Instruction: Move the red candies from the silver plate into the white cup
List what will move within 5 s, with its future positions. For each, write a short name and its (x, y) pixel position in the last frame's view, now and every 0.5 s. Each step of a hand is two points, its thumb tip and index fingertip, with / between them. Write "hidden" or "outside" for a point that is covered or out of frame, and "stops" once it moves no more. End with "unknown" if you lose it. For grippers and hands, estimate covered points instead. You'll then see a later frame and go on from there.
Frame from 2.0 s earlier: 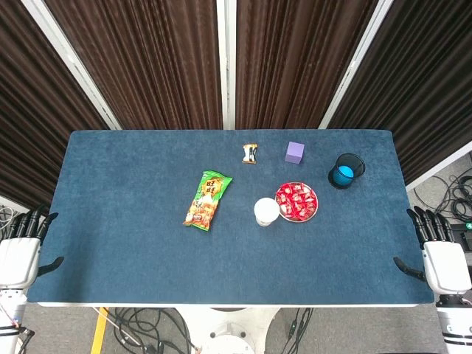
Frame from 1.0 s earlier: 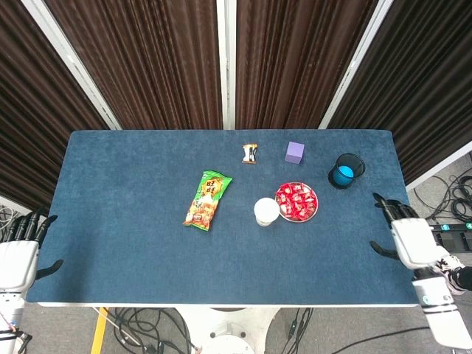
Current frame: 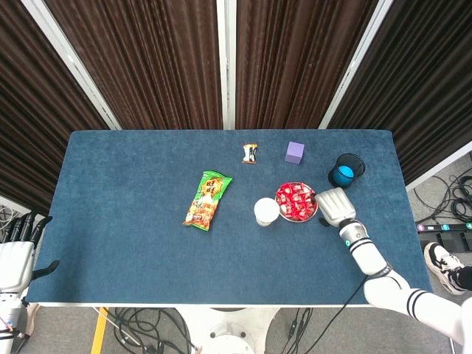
red wrapped candy: (302, 214) (302, 214) (301, 214) (303, 206) (280, 205) (265, 213) stops
red wrapped candy: (298, 207) (298, 207) (297, 207) (296, 209) hidden (296, 209) (296, 209) (296, 209) (297, 209) (297, 205) (285, 204)
right robot hand: (319, 220)/(313, 198) (310, 219)/(302, 199) (306, 217)/(300, 201) (305, 209)/(301, 199) (283, 208)/(278, 199) (281, 204)/(272, 187) (299, 209)/(291, 192) (303, 213)/(296, 197) (301, 214)/(296, 201) (299, 209)/(295, 199) (286, 209)/(282, 199)

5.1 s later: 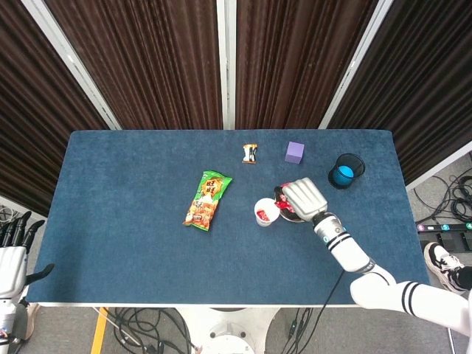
red wrapped candy: (282, 205) (267, 216) stops
red wrapped candy: (291, 211) hidden (292, 211) (292, 211) (293, 212) (292, 203) (272, 207) (265, 214) stops
right robot hand: (282, 209)/(277, 200) (275, 211)/(265, 197) (303, 207)/(295, 190) (301, 217)/(294, 201) (298, 217)/(291, 204) (295, 208)/(291, 198) (274, 211)/(268, 201) (287, 201)/(277, 182) (304, 206)/(296, 187) (300, 207)/(293, 191) (293, 205)/(288, 192)

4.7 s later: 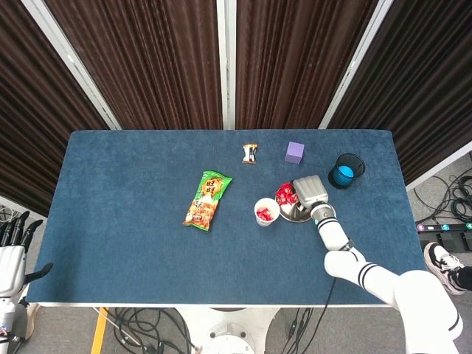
red wrapped candy: (293, 198) (285, 199) (276, 202) (269, 211) stops
red wrapped candy: (282, 198) (282, 198) (282, 198) (282, 198) (282, 198) (282, 198) (282, 199) (282, 200) (281, 198) (272, 207) (266, 213)
right robot hand: (299, 206)/(293, 192) (290, 204)/(284, 193) (280, 205)/(275, 196) (278, 207)/(270, 193) (287, 203)/(279, 185) (288, 205)/(281, 188) (287, 207)/(280, 192) (286, 206)/(280, 193) (285, 204)/(280, 192) (278, 207)/(272, 196) (290, 203)/(283, 187)

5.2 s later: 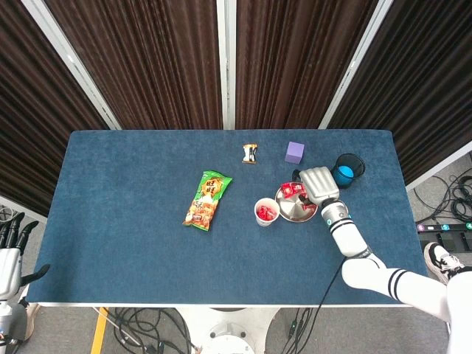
red wrapped candy: (287, 190) (286, 191) (284, 193) (283, 195) (281, 196) (277, 198) (270, 206) (266, 211) stops
right robot hand: (300, 197)/(294, 179) (298, 201)/(293, 185) (291, 202)/(286, 186) (289, 202)/(284, 188) (284, 202)/(280, 191) (280, 203)/(275, 193) (276, 208)/(268, 197) (294, 202)/(285, 186) (316, 209)/(308, 192) (316, 211)/(310, 195) (311, 210)/(306, 197)

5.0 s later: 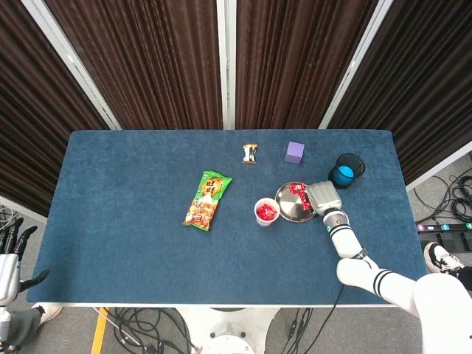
red wrapped candy: (308, 204) (302, 200) (280, 204) (270, 210) stops
red wrapped candy: (305, 194) hidden (307, 194) (307, 194) (307, 194) (307, 194) (306, 195) (300, 195) (281, 195) (272, 199) (269, 205)
right robot hand: (311, 210)/(306, 197) (304, 203)/(300, 194) (281, 208)/(276, 200) (282, 208)/(276, 197) (305, 200)/(297, 181) (315, 202)/(309, 181) (310, 203)/(305, 186) (304, 201)/(299, 188) (284, 200)/(279, 189) (273, 204)/(268, 195) (272, 205)/(265, 194)

